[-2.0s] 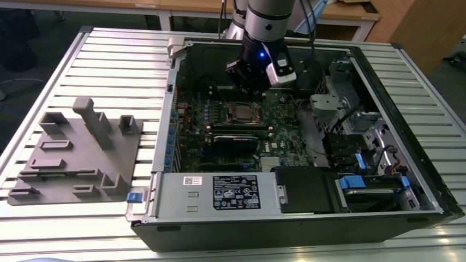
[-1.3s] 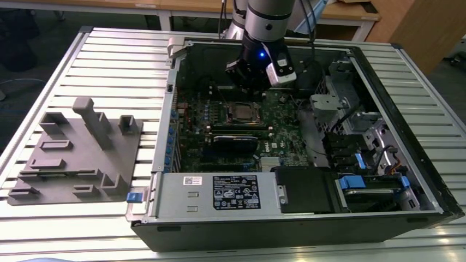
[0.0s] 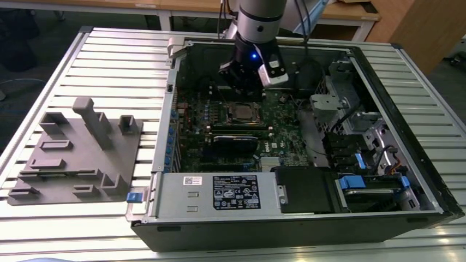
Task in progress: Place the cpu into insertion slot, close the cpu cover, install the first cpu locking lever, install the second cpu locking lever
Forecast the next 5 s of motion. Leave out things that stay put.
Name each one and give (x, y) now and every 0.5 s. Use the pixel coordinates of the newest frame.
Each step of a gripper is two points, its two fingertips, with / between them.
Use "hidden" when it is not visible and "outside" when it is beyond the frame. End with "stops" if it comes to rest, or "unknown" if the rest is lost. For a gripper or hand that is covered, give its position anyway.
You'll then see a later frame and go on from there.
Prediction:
metal cpu locking lever: (222, 98) (222, 98) (223, 99) (224, 101) (225, 105) (226, 107) stops
gripper: (243, 100)/(243, 100) (241, 101)/(241, 101) (240, 103)/(239, 103) (238, 107)/(238, 106) (236, 108)/(235, 108) stops

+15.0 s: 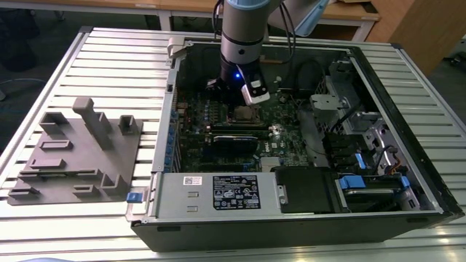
gripper: (231, 113)/(231, 113) (231, 113)/(231, 113) (231, 112)/(231, 112) (232, 110)/(231, 110) (232, 109)/(231, 109) (233, 109)/(232, 109) (238, 109)/(238, 109) (243, 109)/(243, 109) stops

